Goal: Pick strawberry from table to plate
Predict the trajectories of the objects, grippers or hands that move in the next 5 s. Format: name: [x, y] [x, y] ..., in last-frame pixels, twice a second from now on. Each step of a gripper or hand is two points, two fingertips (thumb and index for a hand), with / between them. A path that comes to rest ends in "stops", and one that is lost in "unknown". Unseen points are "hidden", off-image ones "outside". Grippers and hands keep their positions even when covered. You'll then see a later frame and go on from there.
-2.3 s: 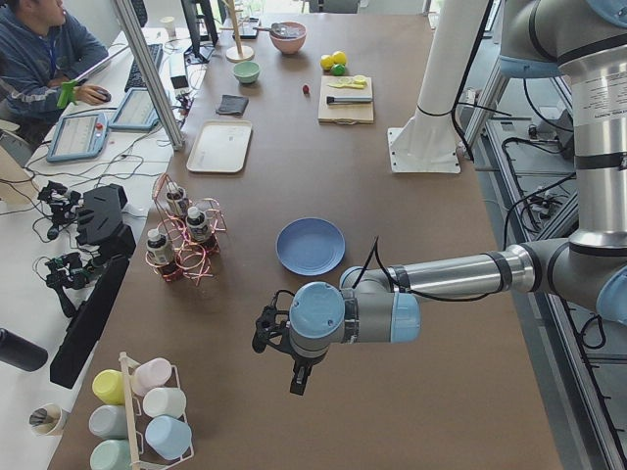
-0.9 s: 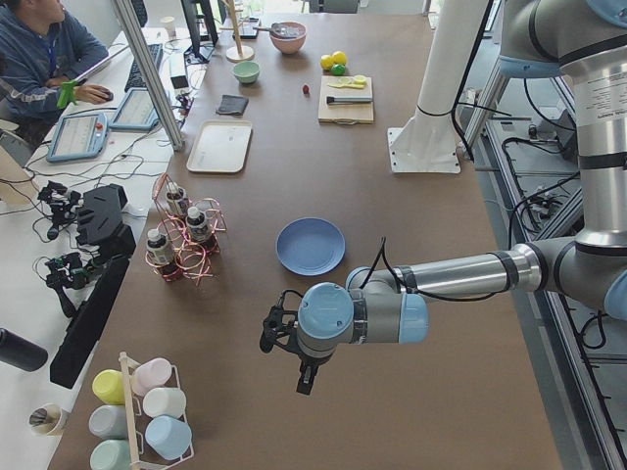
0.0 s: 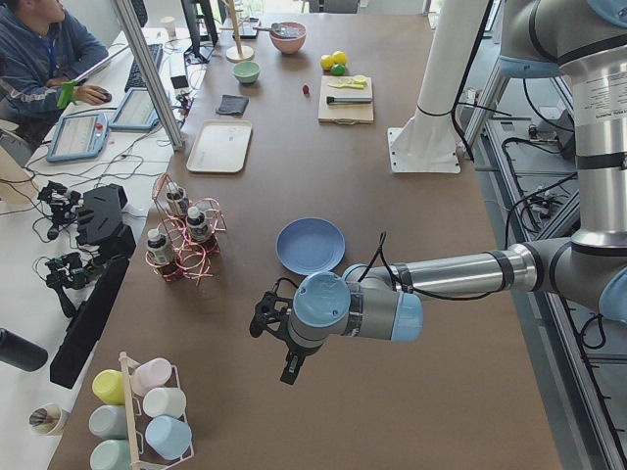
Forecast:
hand in image (person's left) on the right: [68, 78]/[65, 85] [96, 68]/[97, 72] [124, 58]/[130, 60] [142, 50]/[152, 50] [111, 55]/[120, 56] [81, 60]/[87, 61] [69, 67]/[72, 71] [69, 76]/[67, 83] stops
robot's left gripper: [289, 372]/[303, 335] [280, 362]/[297, 326] [283, 346]/[299, 310] [280, 336]/[295, 300] [285, 336]/[298, 300] [286, 337]/[298, 303] [291, 323]/[300, 292] [288, 305]/[295, 277] [286, 289]/[294, 262] [291, 284]/[299, 259] [296, 278]/[301, 262]
robot's right gripper: [321, 12]/[320, 3] [321, 12]/[320, 3] [321, 12]/[320, 3] [321, 12]/[320, 3] [316, 11]/[314, 2] [313, 15]/[312, 8] [310, 28]/[310, 21] stops

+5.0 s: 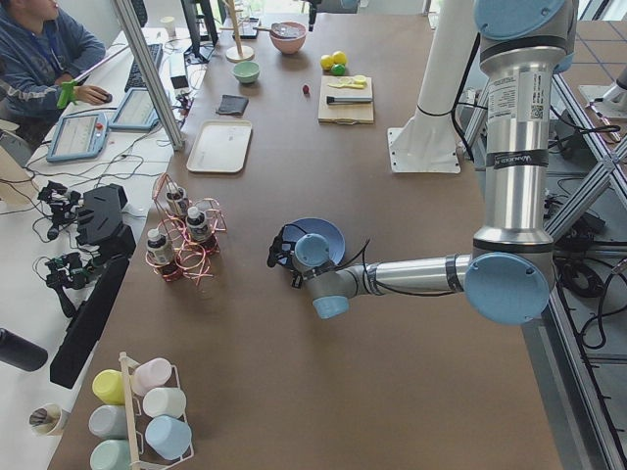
blue plate: [311, 246] [312, 243] [309, 234] [299, 206] [287, 182] [291, 166] [296, 151] [298, 144] stops
hand in image (person's right) on the left: [99, 90]/[110, 95] [98, 90]/[108, 94] [96, 89]/[105, 93] [90, 86]/[100, 90] [74, 85]/[83, 90] outside outside outside outside outside outside
robot's left gripper: [296, 279]/[301, 261] [297, 276]/[301, 264] [299, 267]/[299, 266] [292, 238]/[293, 237] [276, 207]/[276, 206] [280, 180]/[280, 179] [292, 164]/[292, 163] [293, 164]/[294, 159] [286, 171]/[289, 151] [270, 212]/[279, 191] [254, 287]/[268, 259]
robot's right gripper: [310, 32]/[310, 25] [310, 32]/[310, 25] [310, 32]/[310, 25] [310, 32]/[310, 25] [310, 32]/[310, 25] [310, 33]/[310, 25] [310, 33]/[310, 25] [308, 35]/[307, 28] [301, 47]/[299, 41] [297, 70]/[297, 62] [299, 78]/[300, 69]

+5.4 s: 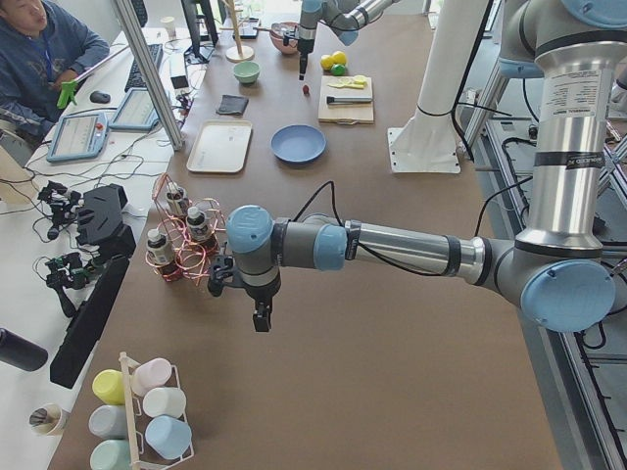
red strawberry: [306, 89] [306, 89] [306, 89] [306, 89] [305, 89] [305, 89] [305, 89] [303, 97] [301, 111] [298, 136] [301, 144]
robot's left gripper: [266, 326]/[271, 292] [278, 356]/[281, 320] stops
robot's right gripper: [300, 80]/[301, 71] [303, 87]/[304, 78] [305, 94]/[305, 85] [305, 96]/[305, 87] [305, 95]/[306, 87] [305, 95]/[306, 88] [304, 93]/[304, 89] [300, 93]/[301, 90] [301, 115]/[304, 112] [297, 141]/[299, 137] [299, 147]/[301, 142]

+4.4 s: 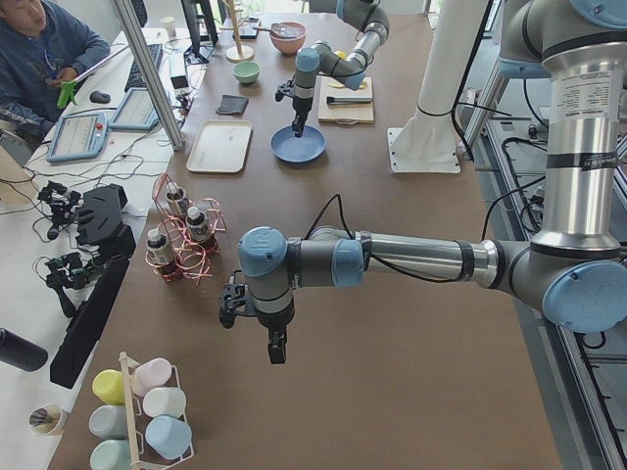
red strawberry: [298, 134] [300, 143] stops
robot's right gripper: [296, 139]/[299, 134] [299, 146]/[301, 142] [299, 148]/[301, 143] [291, 144]/[298, 133] [276, 122]/[283, 110] [279, 80]/[281, 68] [291, 47]/[290, 35] [307, 20]/[305, 10] [317, 11]/[316, 1] stops

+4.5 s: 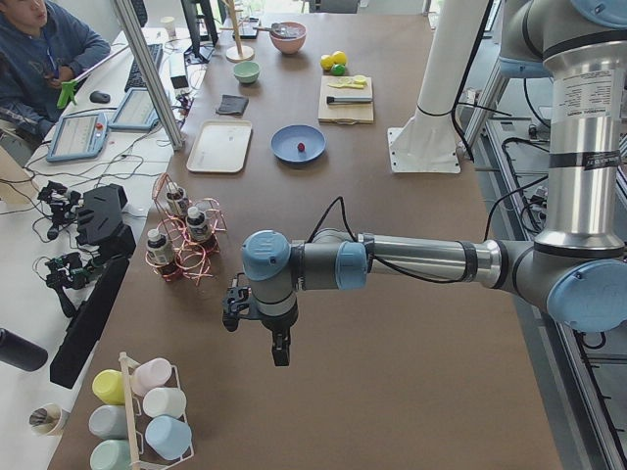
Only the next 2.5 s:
green-handled reacher tool: [96, 68] [95, 67] [93, 67] [87, 63] [79, 58] [69, 59]
hand in image (person's right) on the left: outside outside [64, 91]/[72, 99] [53, 87]/[61, 94] [38, 82]/[46, 86] [24, 89]/[32, 94]

